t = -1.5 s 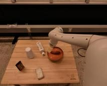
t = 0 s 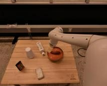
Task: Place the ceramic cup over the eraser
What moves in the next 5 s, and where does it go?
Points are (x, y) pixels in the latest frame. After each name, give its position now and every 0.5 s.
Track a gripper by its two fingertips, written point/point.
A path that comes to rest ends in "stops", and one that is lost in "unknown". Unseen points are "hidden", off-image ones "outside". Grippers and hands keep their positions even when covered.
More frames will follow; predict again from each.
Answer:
robot's right gripper: (54, 44)/(49, 53) (54, 44)/(49, 53) (54, 44)/(49, 53) (45, 43)/(43, 53) (36, 43)/(36, 53) (30, 45)/(31, 55) (28, 46)/(30, 55) (27, 47)/(29, 56) (28, 50)/(29, 55) (29, 52)/(29, 52) (30, 50)/(30, 50)

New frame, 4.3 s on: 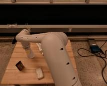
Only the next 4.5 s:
white ceramic cup: (30, 53) (31, 53) (30, 51) (26, 54) (22, 59) (19, 62) (17, 63) (18, 65) (20, 66) (22, 68)
robot's right gripper: (29, 51)/(29, 53) (30, 51)/(30, 51) (30, 48)/(30, 49) (25, 53)/(25, 53) (20, 57)/(20, 57) (17, 60)/(17, 60) (14, 61)/(15, 63) (13, 60)/(19, 67) (14, 59)/(20, 68) (15, 57)/(21, 67)

